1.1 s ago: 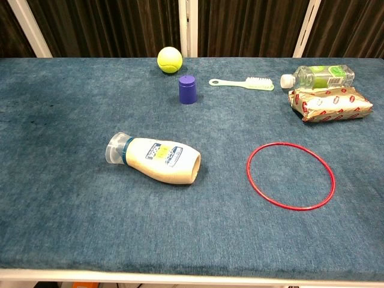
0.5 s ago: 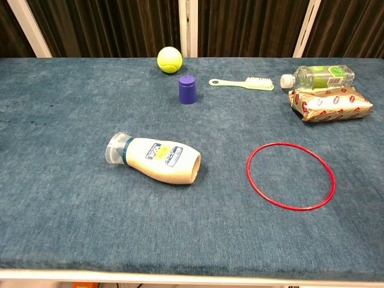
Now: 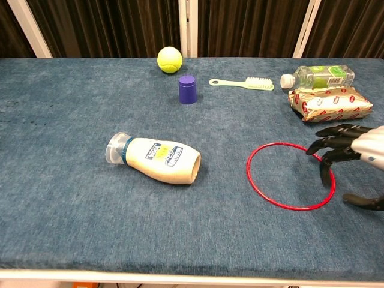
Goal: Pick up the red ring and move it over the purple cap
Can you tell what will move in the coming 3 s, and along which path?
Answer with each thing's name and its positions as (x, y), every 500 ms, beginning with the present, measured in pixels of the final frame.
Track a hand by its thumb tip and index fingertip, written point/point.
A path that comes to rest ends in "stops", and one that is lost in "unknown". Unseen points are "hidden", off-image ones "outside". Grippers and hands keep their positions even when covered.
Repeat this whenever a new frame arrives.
red ring: (291, 176) (289, 175) (299, 158) (285, 119) (231, 52) (197, 82) (200, 91)
robot hand: (345, 197)/(327, 184) (331, 197)/(322, 190) (330, 196)/(325, 191) (320, 149)/(315, 143) (262, 78)/(256, 72) (221, 99)/(202, 82) (283, 100)/(252, 38)

